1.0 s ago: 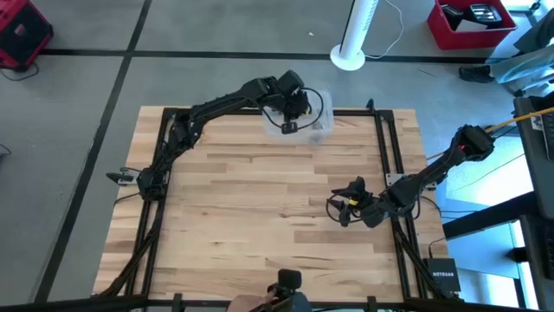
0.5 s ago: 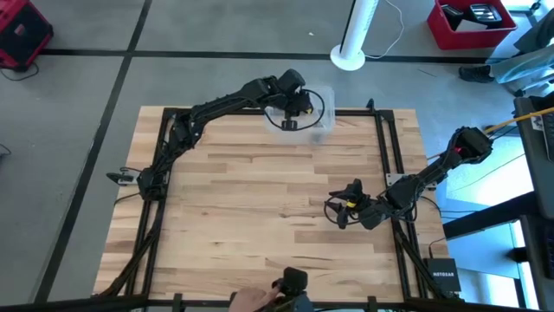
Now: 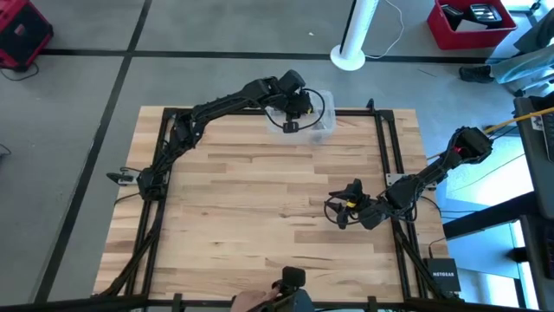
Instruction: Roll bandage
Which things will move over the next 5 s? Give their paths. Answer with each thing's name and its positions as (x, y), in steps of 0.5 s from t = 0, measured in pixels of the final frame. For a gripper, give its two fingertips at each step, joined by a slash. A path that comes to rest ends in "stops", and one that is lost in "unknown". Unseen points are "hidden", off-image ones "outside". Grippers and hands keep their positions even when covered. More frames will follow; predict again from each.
robot's left gripper: (302, 111)/(302, 113) (302, 111)/(302, 113) (303, 97)/(303, 109) (291, 120)/(291, 127) (273, 157)/(273, 157) (248, 165)/(248, 165) (230, 168)/(230, 168) (222, 167)/(222, 167) (223, 174)/(223, 174) stops
robot's right gripper: (325, 203)/(329, 194) (325, 204)/(329, 195) (324, 205)/(328, 197) (327, 197)/(329, 186) (338, 179)/(338, 178) (344, 180)/(344, 179) (346, 171)/(346, 171) (342, 169)/(342, 169) stops

